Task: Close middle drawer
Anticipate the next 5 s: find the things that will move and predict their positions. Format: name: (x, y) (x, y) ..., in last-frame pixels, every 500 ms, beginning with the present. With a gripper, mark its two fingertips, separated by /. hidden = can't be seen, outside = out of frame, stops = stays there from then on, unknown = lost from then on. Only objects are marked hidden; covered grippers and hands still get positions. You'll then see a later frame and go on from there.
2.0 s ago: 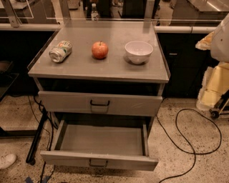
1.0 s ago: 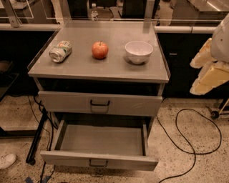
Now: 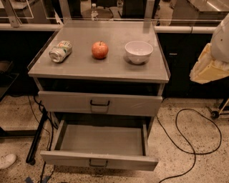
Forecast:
robot gripper: (192, 80)/(190, 76) (184, 102)/(183, 99) (176, 125)/(175, 121) (170, 143)/(168, 140) (165, 154)/(163, 151) (160, 165)/(158, 162) (158, 169)/(157, 165) (154, 171)/(153, 169) (149, 174)/(148, 171) (143, 176)/(142, 174) (138, 177)/(138, 174)

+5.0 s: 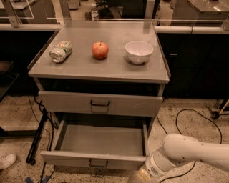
grey drawer with black handle: (101, 144) (101, 144) (101, 144) (101, 144) (101, 144) (101, 139) (102, 134) (102, 131) stops
robot gripper: (138, 177)/(138, 174) (134, 175)/(133, 172) (132, 172)/(131, 170) (132, 170)/(131, 168) (131, 168)/(131, 166) (128, 175)/(134, 160) (125, 182)/(138, 154) (125, 180)/(137, 155) (127, 177)/(135, 158) (131, 170)/(132, 165) (131, 165)/(130, 163)

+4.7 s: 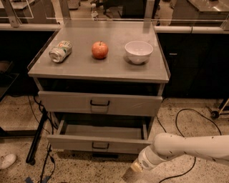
grey drawer with black handle: (102, 130) (102, 130) (102, 130) (102, 130) (102, 130) (102, 130) (102, 130) (103, 127) (103, 120) stops
robot gripper: (132, 168)/(131, 166) (130, 163)/(130, 161) (129, 158)/(128, 156) (128, 154)/(127, 152) (127, 152)/(126, 150) (126, 150)/(126, 149) (125, 153)/(127, 147) (122, 157)/(129, 143) (120, 163)/(132, 136) (121, 160)/(130, 139) (125, 153)/(126, 148)

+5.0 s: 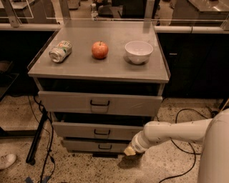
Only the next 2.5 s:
robot gripper: (125, 153)/(126, 148) (120, 143)/(120, 140) (118, 139)/(117, 137) (116, 138)/(116, 136) (113, 145)/(118, 131) (109, 151)/(121, 127)

